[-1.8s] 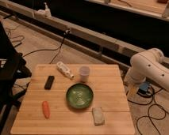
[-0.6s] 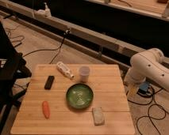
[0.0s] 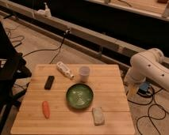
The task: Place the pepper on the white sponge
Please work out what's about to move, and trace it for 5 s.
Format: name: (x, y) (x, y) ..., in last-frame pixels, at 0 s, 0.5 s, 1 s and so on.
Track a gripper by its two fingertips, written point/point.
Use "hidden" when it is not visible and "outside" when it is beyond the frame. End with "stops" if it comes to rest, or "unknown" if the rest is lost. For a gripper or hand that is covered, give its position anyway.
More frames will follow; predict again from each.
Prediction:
robot's right gripper: (131, 96)/(127, 80) (127, 93)/(125, 78) (108, 84)/(111, 70) (91, 78)/(99, 67) (87, 79)/(94, 67) (72, 86)/(78, 73) (57, 97)/(63, 83) (54, 100)/(60, 85) (54, 100)/(62, 87) (50, 101)/(58, 90) (47, 105)/(56, 94)

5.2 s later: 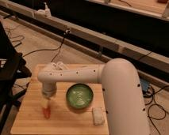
red-orange pepper: (46, 110) (46, 110) (47, 110) (48, 107) (49, 103) (53, 97) (72, 92) (85, 93) (90, 95) (93, 101) (96, 109)
robot's right gripper: (46, 108)/(55, 96) (41, 111)/(50, 99) (40, 112)/(49, 100) (45, 108)/(50, 102) (46, 101)/(47, 100) (50, 94)/(50, 93) (67, 89)/(68, 88) (82, 88)/(82, 87) (85, 89)/(86, 88) (93, 97)/(94, 96) (96, 105)/(97, 105)

